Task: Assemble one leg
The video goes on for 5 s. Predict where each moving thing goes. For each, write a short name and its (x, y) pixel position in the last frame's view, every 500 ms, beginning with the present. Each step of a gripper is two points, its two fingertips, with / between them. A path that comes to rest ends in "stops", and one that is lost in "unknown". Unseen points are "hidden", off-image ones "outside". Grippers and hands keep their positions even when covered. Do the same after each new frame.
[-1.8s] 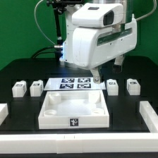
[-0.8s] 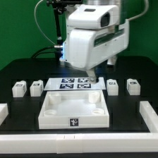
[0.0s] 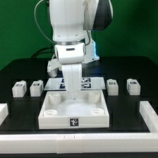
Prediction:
white square tabletop: (74, 109) (74, 109) (79, 110) (83, 112) (95, 116) (108, 120) (109, 120) (112, 120) stops
gripper: (74, 98)/(73, 89) (73, 99)/(73, 94) (73, 97)/(73, 96) (73, 97)/(73, 96) (88, 102)/(88, 101) (103, 108)/(103, 107) (107, 109)/(107, 107) (108, 109)/(108, 107) (109, 114)/(107, 102) (109, 114)/(107, 102) (120, 92)/(123, 83)

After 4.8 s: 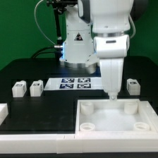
white table leg with tags: (134, 87) (134, 87) (134, 87) (134, 87) (134, 87) (134, 87) (134, 87) (136, 86) (137, 86) (135, 71) (134, 64)
gripper: (113, 100)/(113, 90) (127, 90)/(137, 81) (129, 85)/(149, 81) (129, 84)/(152, 81) (126, 83)/(148, 81) (129, 85)/(151, 83) (128, 87)/(149, 86) (132, 87)/(145, 87) (134, 87)/(143, 87) (129, 72)/(140, 71) (131, 64)/(142, 62)

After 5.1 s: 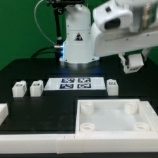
white table leg with tags: (133, 64) (141, 57) (141, 64) (141, 72) (141, 79) (142, 94) (144, 105) (144, 108) (144, 110) stops
gripper: (128, 63)/(139, 61) (134, 54)/(148, 52) (129, 57)/(142, 55) (132, 64)/(147, 62) (134, 75)/(148, 73) (138, 91)/(152, 88) (136, 100)/(150, 97) (136, 104)/(150, 101) (127, 105)/(157, 100) (127, 105)/(157, 100) (127, 99)/outside

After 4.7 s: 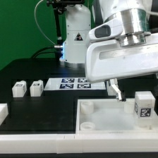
gripper: (126, 101)/(157, 95) (131, 101)/outside (127, 106)/outside (133, 104)/(153, 102) (138, 101)/(152, 105) (147, 101)/(154, 106) (137, 101)/outside (128, 106)/outside (135, 105)/outside (138, 104)/(154, 105) (142, 103)/(152, 108)

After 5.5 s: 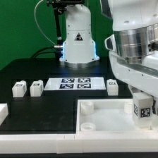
gripper: (140, 104)/(157, 112) (132, 108)/outside (131, 110)/outside (136, 109)/(156, 107) (136, 108)/(149, 110) (143, 106)/(150, 111) (135, 106)/outside (127, 110)/outside (134, 111)/(151, 108) (134, 108)/(148, 111) (140, 106)/(144, 113)

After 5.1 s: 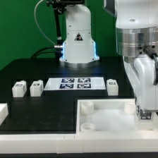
white table leg with tags: (144, 113) (144, 113) (144, 113) (146, 112) (145, 112) (144, 113) (144, 113) (143, 113) (144, 113) (142, 113) (140, 113)
gripper: (141, 106)/(144, 113) (133, 108)/(157, 117) (132, 110)/outside (135, 109)/outside (138, 108)/(152, 111) (139, 106)/(142, 112) (140, 104)/(145, 114) (133, 106)/outside (130, 108)/outside (125, 112)/(156, 111) (133, 111)/(148, 112)

